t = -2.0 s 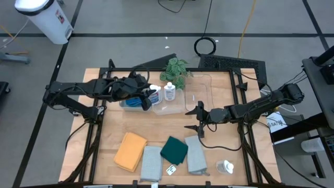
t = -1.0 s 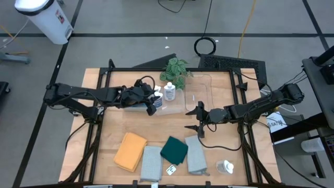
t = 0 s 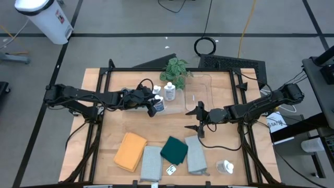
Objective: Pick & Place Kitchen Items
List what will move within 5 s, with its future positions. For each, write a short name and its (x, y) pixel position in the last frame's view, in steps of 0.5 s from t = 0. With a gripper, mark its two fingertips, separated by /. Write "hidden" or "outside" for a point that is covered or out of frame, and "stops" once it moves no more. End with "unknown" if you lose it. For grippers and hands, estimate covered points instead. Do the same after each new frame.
robot's right gripper: (185, 125)/(185, 115) (185, 125)/(185, 115) (185, 125)/(186, 115) (186, 126)/(186, 115) (200, 140)/(195, 129) (227, 161)/(217, 152) (233, 166)/(224, 155) (232, 169)/(224, 158) (232, 173)/(224, 162) (230, 170)/(226, 165) (230, 170)/(227, 166)

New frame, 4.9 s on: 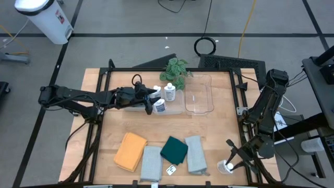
clear bottle with white cap: (225, 167) (223, 165) (218, 160) (214, 156) (207, 146) (200, 136) (193, 128) (188, 126) (186, 124) (181, 111) (177, 103)
robot's right gripper: (230, 170)/(227, 166) (227, 167)/(224, 163) (221, 162)/(219, 159) (218, 157)/(216, 153) (210, 148)/(209, 144) (202, 135)/(202, 131) (192, 128)/(192, 125) (187, 125)/(187, 121) (185, 123)/(186, 120) (180, 112)/(180, 109) (177, 96)/(178, 93)

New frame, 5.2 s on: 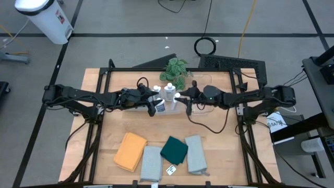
light gray folded cloth: (196, 155) (196, 155) (196, 155) (196, 155) (196, 155) (196, 155) (197, 159) (197, 160) (197, 153) (197, 135) (199, 117)
robot's right gripper: (175, 97)/(176, 94) (173, 99)/(173, 97) (172, 100)/(173, 95) (179, 114)/(178, 105) (194, 145)/(191, 137) (193, 142)/(192, 135) (200, 149)/(198, 143) (198, 145)/(197, 141) (199, 143)/(199, 143) (201, 122)/(201, 122) (203, 103)/(203, 103)

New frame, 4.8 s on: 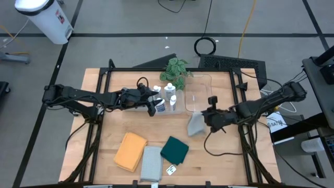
light gray folded cloth: (197, 124) (200, 105) (201, 101) (198, 99) (197, 97) stops
robot's right gripper: (201, 112)/(201, 112) (206, 91)/(206, 91) (200, 85)/(200, 85) (197, 86)/(197, 86) (196, 84)/(196, 84) (197, 81)/(197, 77) (192, 86)/(194, 79) (188, 115)/(188, 108) (188, 123)/(187, 116) (185, 134)/(184, 127) (175, 147)/(175, 147)

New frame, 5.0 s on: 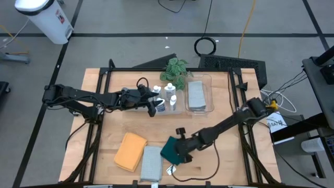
dark green cloth with tag: (175, 150) (181, 153) (182, 155) (183, 155) stops
robot's right gripper: (175, 147)/(175, 147) (185, 151)/(185, 151) (183, 148)/(184, 146) (189, 146)/(192, 138) (193, 140)/(193, 131) (193, 139)/(194, 130) (198, 139)/(199, 131) (198, 143)/(200, 136) (194, 150)/(195, 143) (189, 152)/(190, 146) (191, 153)/(191, 149)

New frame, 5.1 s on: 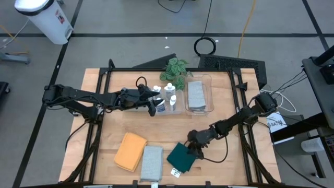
dark green cloth with tag: (182, 158) (189, 144) (197, 130) (199, 113) (198, 103) (199, 91) (201, 98) (200, 105) (201, 112) (201, 113) (201, 109)
robot's right gripper: (191, 152)/(191, 149) (195, 149)/(195, 149) (204, 124)/(204, 124) (205, 103)/(205, 103) (201, 96)/(201, 96) (203, 85)/(203, 85) (205, 93)/(205, 93) (204, 106)/(204, 106) (207, 115)/(207, 115) (208, 118)/(208, 118) (207, 109)/(207, 109)

